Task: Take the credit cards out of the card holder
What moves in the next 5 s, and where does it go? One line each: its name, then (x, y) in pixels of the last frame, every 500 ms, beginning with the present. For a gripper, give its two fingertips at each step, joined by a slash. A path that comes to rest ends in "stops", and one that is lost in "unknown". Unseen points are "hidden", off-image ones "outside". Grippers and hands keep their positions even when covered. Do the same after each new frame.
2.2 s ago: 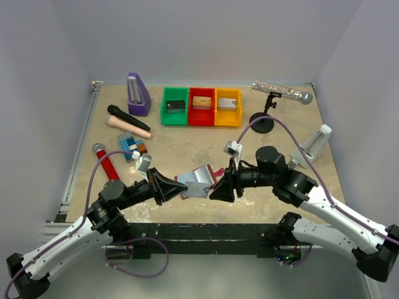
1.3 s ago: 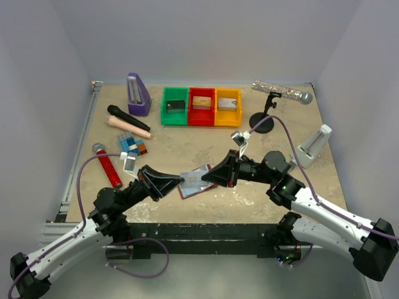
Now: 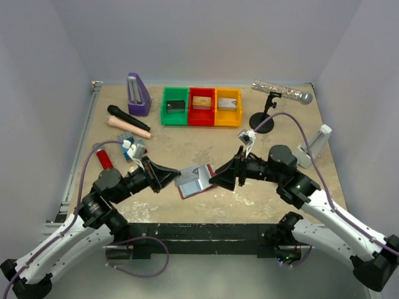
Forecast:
silver credit card: (187, 176) (174, 147) (167, 141) stops
robot's left gripper: (180, 171)/(180, 171) (172, 144)/(172, 144) (166, 133)/(166, 133) (162, 134)/(162, 134) (161, 133)/(162, 133) (160, 130)/(162, 130) (155, 129)/(157, 129) (146, 125)/(156, 123) (152, 164)/(169, 157) (163, 187)/(179, 183) (163, 187)/(178, 183)
robot's right gripper: (209, 180)/(215, 171) (217, 187)/(226, 180) (212, 188)/(221, 182) (211, 190)/(220, 183) (211, 190)/(220, 184) (211, 190)/(220, 184) (212, 190)/(221, 183) (214, 191)/(225, 184) (211, 186)/(225, 179) (217, 175)/(231, 174) (219, 175)/(229, 175)

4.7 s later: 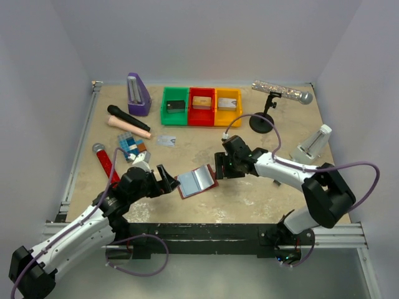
red card holder: (196, 181) (196, 181) (196, 181) (198, 183) (196, 185) (196, 185) (196, 186) (196, 186) (198, 186) stops
robot's left gripper: (164, 186)/(179, 182) (163, 187)/(178, 183) (163, 187)/(178, 183) (168, 187)/(181, 185) (177, 186)/(188, 184) (179, 184)/(190, 182) (180, 185)/(191, 184) (181, 187)/(192, 186) (183, 187)/(194, 187) (189, 192)/(199, 192) (193, 192)/(203, 193)
robot's right gripper: (216, 178)/(229, 176) (217, 172)/(226, 172) (219, 174)/(221, 174) (223, 177)/(223, 177) (219, 185)/(219, 185) stops

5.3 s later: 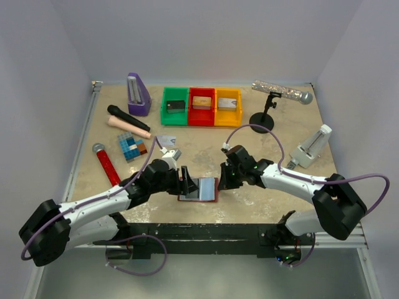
robot's left gripper: (187, 186)/(198, 188) (172, 182)/(184, 182) (192, 179)/(192, 179) (189, 185)/(190, 185) (188, 189)/(188, 189) (186, 187)/(186, 187) (186, 187)/(186, 187) (183, 187)/(185, 187) (182, 188)/(183, 188) stops
robot's right gripper: (219, 188)/(220, 188) (223, 184)/(233, 183) (201, 183)/(205, 182) (197, 188)/(201, 188) (197, 189)/(201, 189) (196, 189)/(200, 189) (195, 188)/(199, 189) stops

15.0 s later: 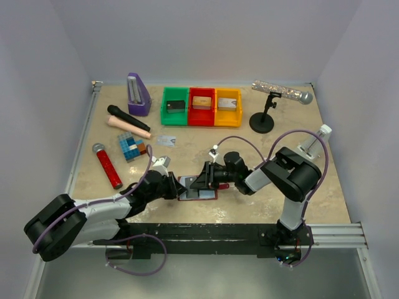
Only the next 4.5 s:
black credit card: (192, 188) (193, 188) (194, 188) (195, 188) (196, 188) (196, 188) (198, 187) (201, 185) (204, 184) (207, 183)
robot's left gripper: (184, 188)/(186, 188) (183, 188)/(185, 188) (183, 187)/(185, 187) (184, 187)/(185, 187) (184, 187)/(185, 187) (184, 187)/(184, 187) (183, 187)/(184, 187) (181, 188)/(181, 188) (179, 189)/(180, 189) (174, 178)/(183, 178)
robot's right gripper: (190, 187)/(193, 188) (192, 187)/(195, 188) (193, 188)/(196, 189) (196, 189)/(198, 190) (197, 188)/(199, 189) (200, 189)/(201, 189) (200, 188)/(201, 188) (204, 187)/(204, 187) (209, 186)/(209, 186) (214, 183)/(214, 183)

